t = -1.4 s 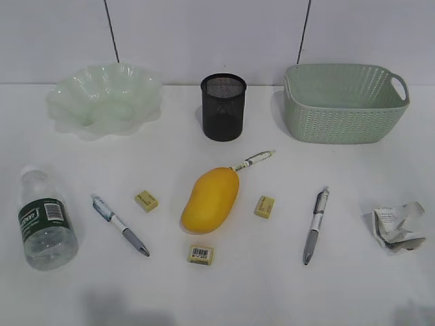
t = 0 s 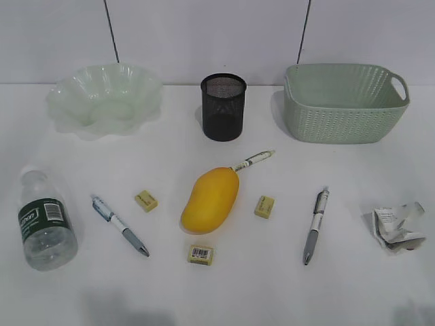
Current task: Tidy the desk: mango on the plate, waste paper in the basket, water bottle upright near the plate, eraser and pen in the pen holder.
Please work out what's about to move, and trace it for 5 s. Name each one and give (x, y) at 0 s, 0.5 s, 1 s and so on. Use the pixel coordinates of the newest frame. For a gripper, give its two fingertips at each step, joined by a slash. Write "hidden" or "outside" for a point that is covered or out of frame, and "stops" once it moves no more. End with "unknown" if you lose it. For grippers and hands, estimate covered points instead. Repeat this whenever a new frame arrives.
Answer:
robot's left gripper: outside outside outside (35, 151)/(67, 170) (91, 163)/(125, 188) (127, 179)/(165, 204) (157, 187)/(197, 207) (178, 189)/(218, 205) (182, 191)/(219, 207) (183, 198)/(220, 213) (187, 199)/(224, 214)

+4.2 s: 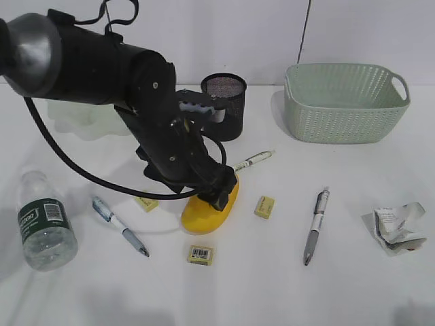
yellow mango: (210, 200) (209, 198) (209, 198) (209, 198) (208, 174) (191, 133) (128, 83) (116, 75) (104, 68) (105, 80) (108, 95)
robot's left gripper: (184, 188)/(221, 203) (185, 202)/(221, 217) (187, 200)/(224, 215) (188, 200)/(220, 214) (187, 198)/(219, 212) (175, 133)/(209, 146) (84, 85)/(121, 88) (49, 57)/(84, 55) (84, 73)/(114, 70) (91, 91)/(120, 89) (89, 95)/(119, 93)

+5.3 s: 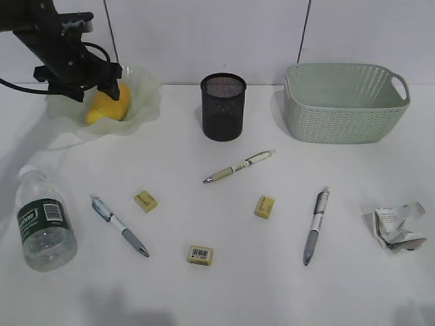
robot's left gripper: (84, 96)/(116, 95) (69, 91)/(102, 90) (40, 80)/(78, 80) (21, 54)/(62, 55) outside outside outside stops

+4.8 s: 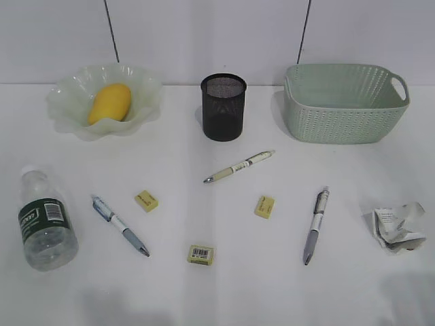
crumpled waste paper: (398, 228) (398, 228) (398, 228) (398, 228) (398, 228) (399, 228) (400, 228) (401, 229) (403, 223) (410, 180) (412, 93)
robot's right gripper: outside outside outside outside (427, 205)/outside (404, 203)/outside (393, 216)/outside (390, 215)/(426, 237) (405, 221)/(409, 223) (416, 170)/(418, 171) (426, 72)/(428, 73)

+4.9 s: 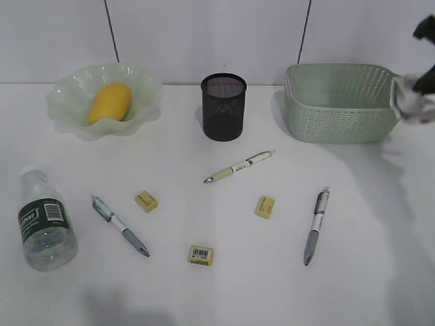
crumpled waste paper: (414, 98) (403, 63) (371, 58) (340, 84) (340, 111) (343, 117) stops
robot's right gripper: (424, 87)/(426, 89) (419, 31)/(421, 33) (373, 45)/(374, 46) (348, 72)/(353, 76) (334, 62)/(362, 82) (344, 51)/(377, 63) (380, 33)/(420, 41) (421, 13)/outside outside outside outside

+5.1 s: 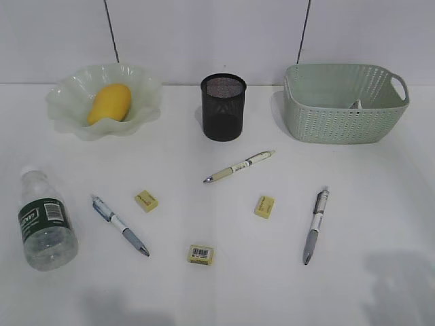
robot's left gripper: outside outside outside outside outside outside/(11, 195) outside/(30, 176) outside/(46, 181) (9, 217)/(55, 195) (17, 222)/(61, 201) (24, 218)/(60, 201)

